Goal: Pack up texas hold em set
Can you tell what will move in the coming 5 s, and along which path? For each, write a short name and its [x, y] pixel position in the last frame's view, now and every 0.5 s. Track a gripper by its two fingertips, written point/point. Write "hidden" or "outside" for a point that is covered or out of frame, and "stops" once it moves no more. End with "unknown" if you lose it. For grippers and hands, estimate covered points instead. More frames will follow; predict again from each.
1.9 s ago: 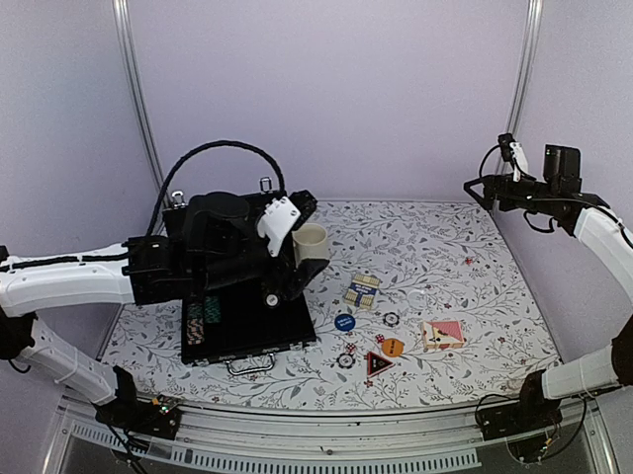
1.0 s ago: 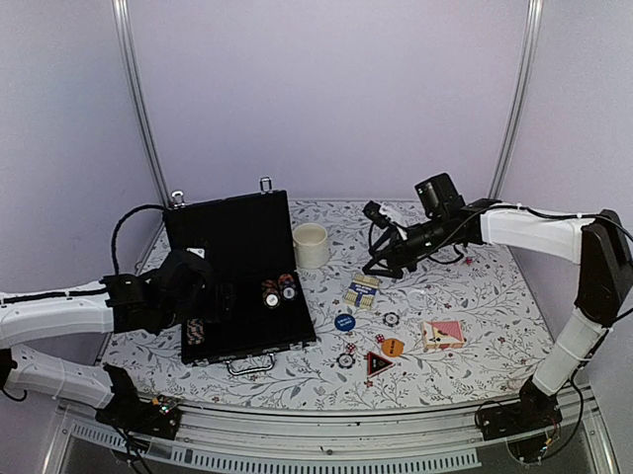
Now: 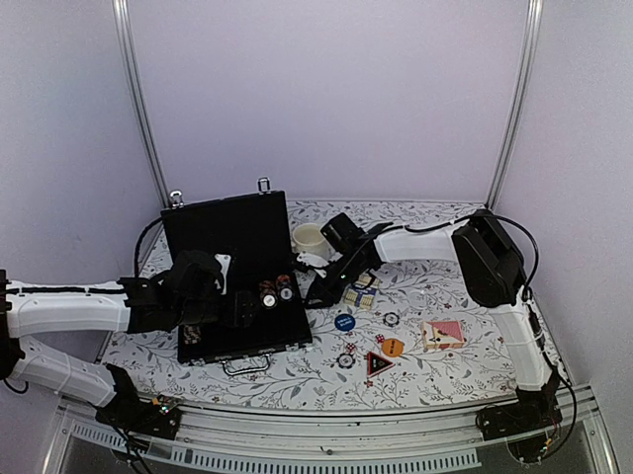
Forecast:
blue card deck: [362, 291] [362, 291] [362, 291] [362, 291] hidden hidden [306, 274] [241, 277] [237, 287] [237, 295] [239, 298]
robot's left gripper: [234, 300]/[260, 305] [256, 291]/[284, 298] [335, 267]/[364, 274] [347, 291]/[377, 300] [350, 288]/[379, 298] [357, 291]/[378, 302] [295, 274]/[309, 296] [224, 269]/[234, 294] [228, 282]/[232, 307] [228, 284]/[232, 308] [233, 288]/[236, 311]
robot's right gripper: [306, 307]/[310, 299] [338, 276]/[357, 250] [424, 251]/[452, 233] [435, 230]/[464, 214] [444, 230]/[476, 214] [440, 236]/[471, 219] [439, 240]/[468, 222] [434, 243]/[462, 226] [433, 245]/[461, 227] [432, 248]/[458, 229] [429, 253]/[454, 233]

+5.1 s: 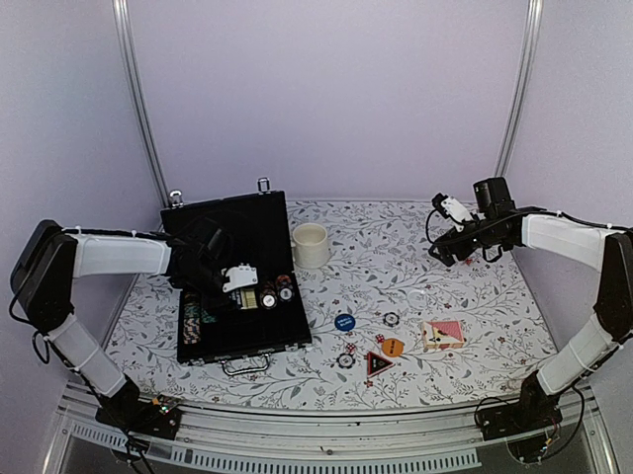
red card deck: [442, 335] [442, 335] [442, 335] [442, 335] [442, 335] [442, 335] [442, 335] [442, 335] [442, 335] [442, 335] [431, 323]
robot's left gripper: [234, 288]/[236, 311] [232, 277]/[237, 308] [202, 233]/[231, 259] [188, 268]/[224, 279] [211, 296]/[211, 296] [220, 302]/[220, 302] [203, 277]/[239, 285] [237, 261]/[271, 282] [276, 188]/[314, 211] [281, 189]/[315, 217] [267, 176]/[303, 204]
robot's right gripper: [429, 253]/[454, 234] [426, 255]/[452, 234] [423, 255]/[447, 235] [420, 256]/[443, 236] [416, 261]/[439, 241] [416, 262]/[438, 241] [416, 260]/[438, 239] [431, 290]/[439, 266] [447, 337]/[445, 305] [444, 350]/[439, 315] [440, 348]/[438, 324]

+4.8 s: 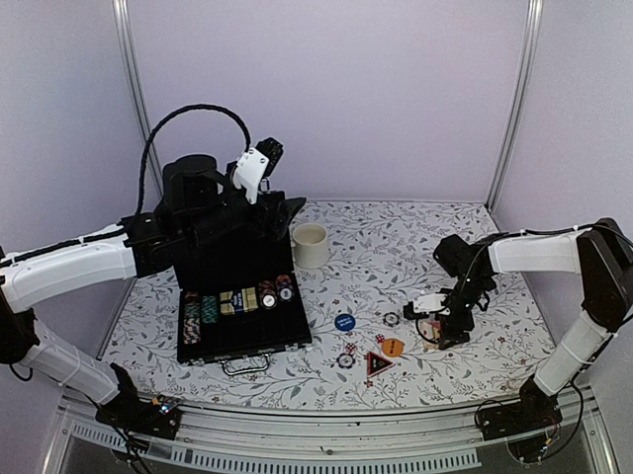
red card deck: [442, 335] [418, 310] [396, 291] [381, 296] [374, 325] [375, 340] [336, 307] [276, 285] [235, 304] [234, 324] [239, 330]
robot's left gripper: [267, 173]/[303, 200] [267, 177]/[302, 205] [282, 204]/[307, 233] [336, 293]/[336, 329] [358, 305]/[354, 333] [359, 327]/[356, 337] [346, 329]/[344, 338] [253, 269]/[258, 273] [216, 297]/[221, 296] [217, 319]/[221, 316] [222, 322]/[226, 319]
robot's right gripper: [441, 348]/[438, 320] [434, 344]/[432, 321] [395, 291]/[391, 271] [378, 307]/[369, 293] [373, 332]/[361, 316] [372, 344]/[359, 328] [385, 334]/[364, 316] [400, 290]/[387, 277] [398, 289]/[386, 278] [400, 292]/[387, 282] [401, 294]/[388, 284]

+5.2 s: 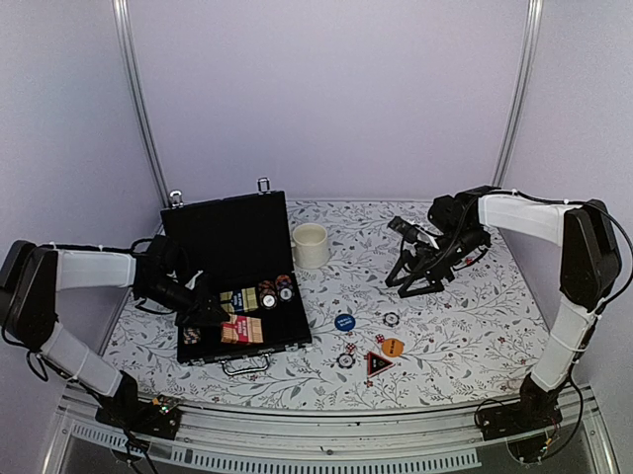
robot's left gripper: [226, 322]/[229, 319] [221, 318]/[230, 311] [212, 311]/[215, 310] [225, 332]/[227, 332] [239, 320]/[241, 320] [241, 201]/[266, 217] [248, 176]/[282, 191] [239, 180]/[267, 193] [241, 185]/[269, 198] stops
robot's right gripper: [400, 294]/[388, 285] [399, 297]/[386, 287] [398, 300]/[385, 290] [398, 302]/[384, 292] [398, 302]/[384, 292] [396, 277]/[389, 256] [389, 272]/[391, 243] [377, 349]/[365, 315] [383, 374]/[367, 338] [380, 378]/[365, 346] [379, 374]/[368, 350]

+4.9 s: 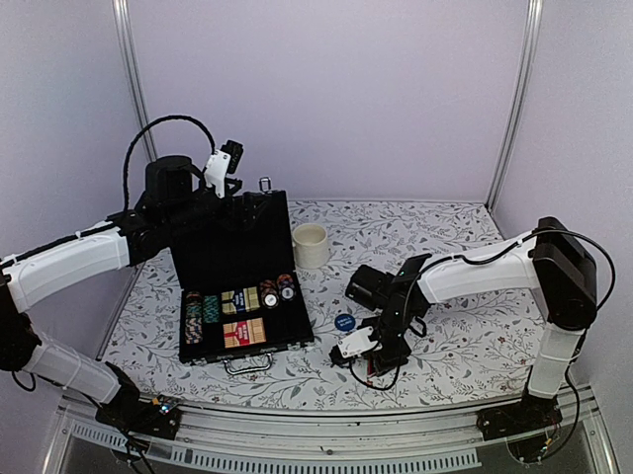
triangular all-in marker: [378, 364] [323, 324] [270, 292] [240, 295] stops
robot's left gripper: [241, 185]/[269, 199] [226, 179]/[255, 190] [183, 159]/[214, 162] [168, 155]/[199, 155] [165, 154]/[196, 154] [166, 154]/[196, 154] [172, 157]/[200, 157] [178, 160]/[205, 160] [183, 163]/[210, 164] stops
robot's right gripper: [379, 375]/[367, 350] [343, 337]/[334, 311] [269, 302]/[269, 278] [236, 300]/[238, 275] [236, 304]/[237, 278] [235, 303]/[236, 272] [251, 306]/[251, 271] [377, 279]/[386, 262] [465, 252]/[481, 250] [463, 260]/[476, 259] [466, 260]/[474, 259]

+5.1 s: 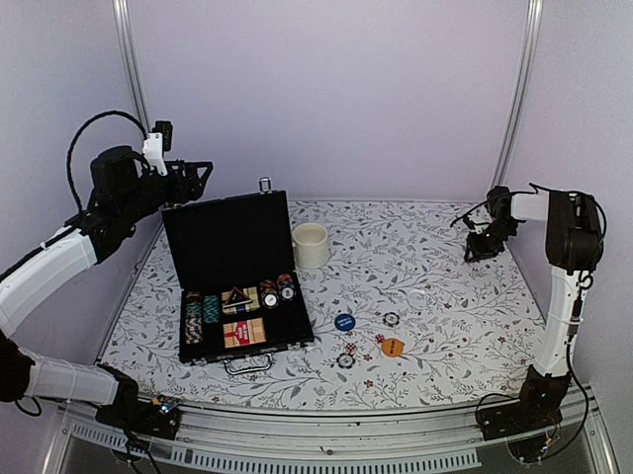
red die: [469, 259] [437, 268] [437, 268] [437, 268] [437, 268] [438, 269] [434, 267] [410, 269] [324, 269] hidden hidden
robot's right gripper: [467, 259]/[474, 259] [413, 258]/[416, 255] [379, 253]/[389, 243] [429, 264]/[443, 255] [433, 275]/[444, 268] [437, 272]/[443, 268] [436, 269]/[440, 267] [413, 269]/[415, 267] [314, 272]/[315, 269] [267, 309]/[268, 306] [261, 309]/[262, 306]

